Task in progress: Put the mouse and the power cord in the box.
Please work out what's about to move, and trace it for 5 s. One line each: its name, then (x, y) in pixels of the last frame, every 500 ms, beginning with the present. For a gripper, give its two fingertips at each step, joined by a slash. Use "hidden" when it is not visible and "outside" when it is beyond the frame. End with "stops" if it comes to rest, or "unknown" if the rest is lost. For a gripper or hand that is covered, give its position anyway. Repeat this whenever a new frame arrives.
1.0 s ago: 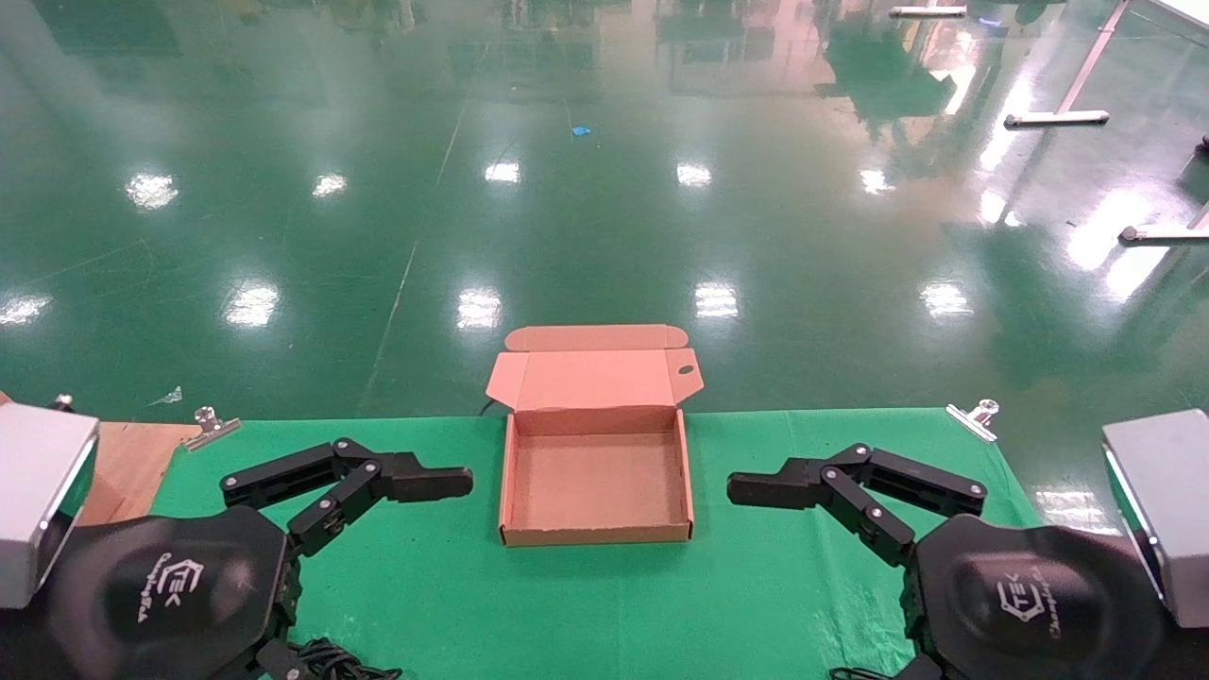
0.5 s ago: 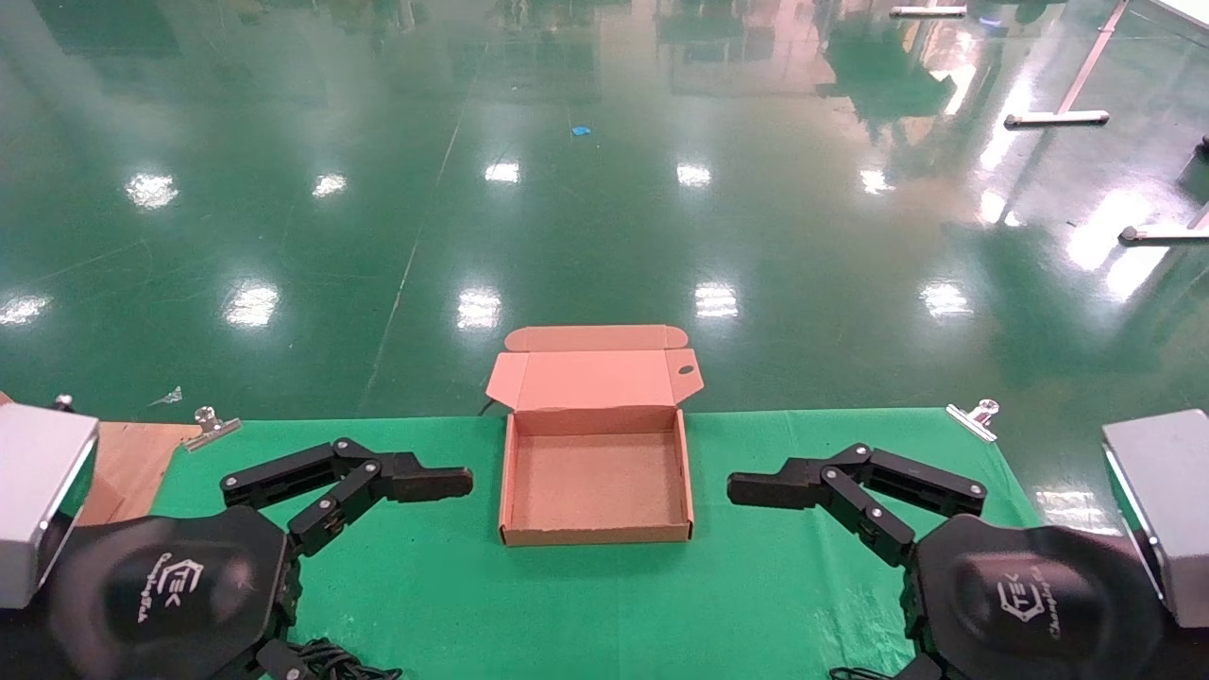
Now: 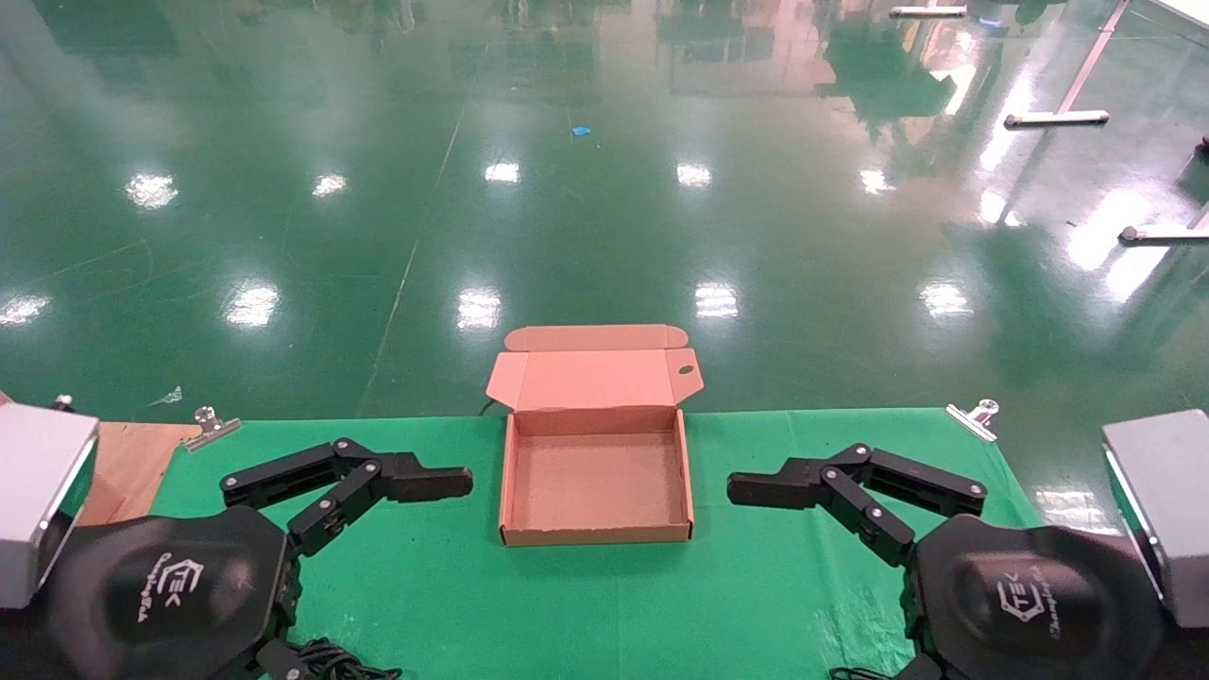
black bundled power cord: (336, 674) (336, 674) (336, 674) (336, 674) (336, 675) (336, 675) (336, 676) (342, 672) (348, 627) (385, 459) (470, 431)
black wired mouse: (1016, 667) (1016, 667) (1016, 667) (1016, 667) (1016, 667) (1016, 667) (1016, 667) (1016, 667) (995, 644) (771, 450) (721, 407)
robot's left gripper: outside/(469, 509) outside/(464, 588) outside/(369, 624) outside/(357, 615) outside/(358, 630) outside/(346, 632) outside/(336, 645) outside/(331, 663) (324, 641)/(332, 620) (368, 486)/(375, 468) (457, 373)/(464, 355)
robot's right gripper: outside/(750, 552) outside/(798, 600) outside/(881, 605) outside/(886, 628) outside/(889, 657) outside/(883, 655) outside/(880, 665) outside (869, 634)/(866, 625) (798, 455)/(796, 447) (682, 340)/(680, 332)

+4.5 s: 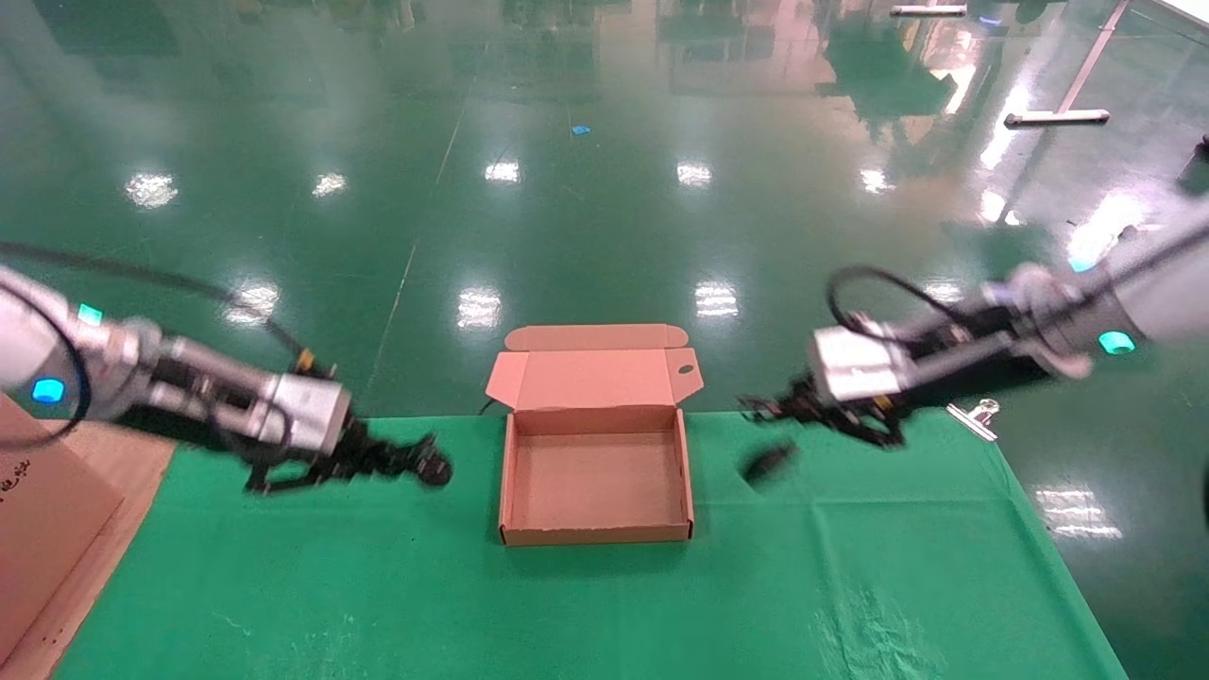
black bundled power cord: (385, 459) (470, 431) (555, 402) (597, 442) (597, 468) (591, 474) stops
black wired mouse: (771, 450) (721, 407) (671, 365) (686, 440) (711, 465) (669, 457) (618, 461) (603, 486) stops
robot's left gripper: (368, 486)/(375, 468) (457, 373)/(464, 355) (526, 380)/(531, 363) (567, 426)/(571, 411) (576, 460)/(581, 444) (575, 462)/(582, 432) (499, 462)/(502, 406) (410, 464)/(409, 396) (404, 464)/(402, 396) (431, 467)/(423, 397) (480, 468)/(457, 390)
robot's right gripper: (798, 455)/(796, 447) (682, 340)/(680, 332) (664, 335)/(661, 327) (695, 389)/(693, 381) (709, 428)/(707, 420) (676, 411)/(673, 403) (612, 424)/(609, 416) (597, 438)/(595, 431) (600, 435)/(597, 422) (596, 468)/(591, 429) (591, 518)/(599, 443)

